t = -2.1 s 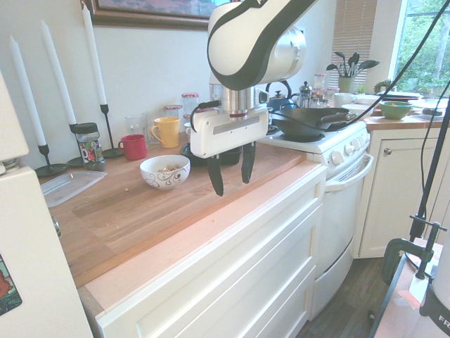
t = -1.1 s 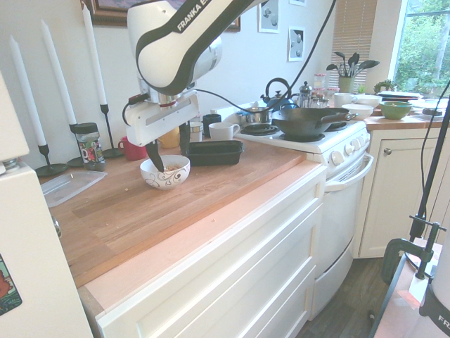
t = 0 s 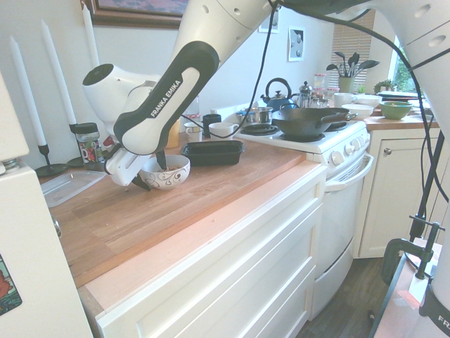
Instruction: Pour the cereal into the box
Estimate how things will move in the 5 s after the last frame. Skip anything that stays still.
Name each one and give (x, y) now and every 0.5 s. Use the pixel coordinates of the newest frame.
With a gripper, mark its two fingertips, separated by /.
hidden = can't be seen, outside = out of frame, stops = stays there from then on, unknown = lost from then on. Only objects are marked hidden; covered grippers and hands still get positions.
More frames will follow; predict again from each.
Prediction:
white patterned bowl: (165, 172) (169, 170) (175, 167) (175, 162) (172, 156) (177, 138) (188, 126) (195, 124) stops
cereal: (168, 170) (173, 169) (178, 167) (177, 163) (174, 159) (177, 143) (188, 133) (195, 132) (198, 139) (199, 143) (205, 146)
gripper: (164, 165)/(149, 185) (163, 171)/(154, 183) (167, 174)/(164, 179) (170, 173)/(166, 177) (160, 158)/(157, 161) (164, 137)/(160, 140) (174, 122)/(170, 123) (185, 119)/(181, 119) (187, 124)/(183, 122) (182, 122)/(179, 120) (187, 117)/(185, 115)

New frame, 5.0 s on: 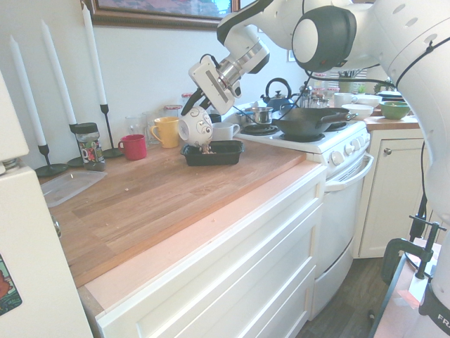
white patterned bowl: (195, 127) (195, 125) (194, 124) (195, 123) (186, 124) (171, 127) (171, 134) (165, 150) (158, 165) (154, 173) (154, 174)
gripper: (187, 117)/(185, 115) (188, 114)/(186, 111) (188, 111)/(186, 108) (189, 110)/(188, 106) (181, 113)/(179, 109) (153, 123)/(149, 122) (159, 132)/(156, 134) (153, 150)/(150, 153) (147, 169)/(144, 173) (147, 182)/(144, 186) (146, 176)/(139, 182)

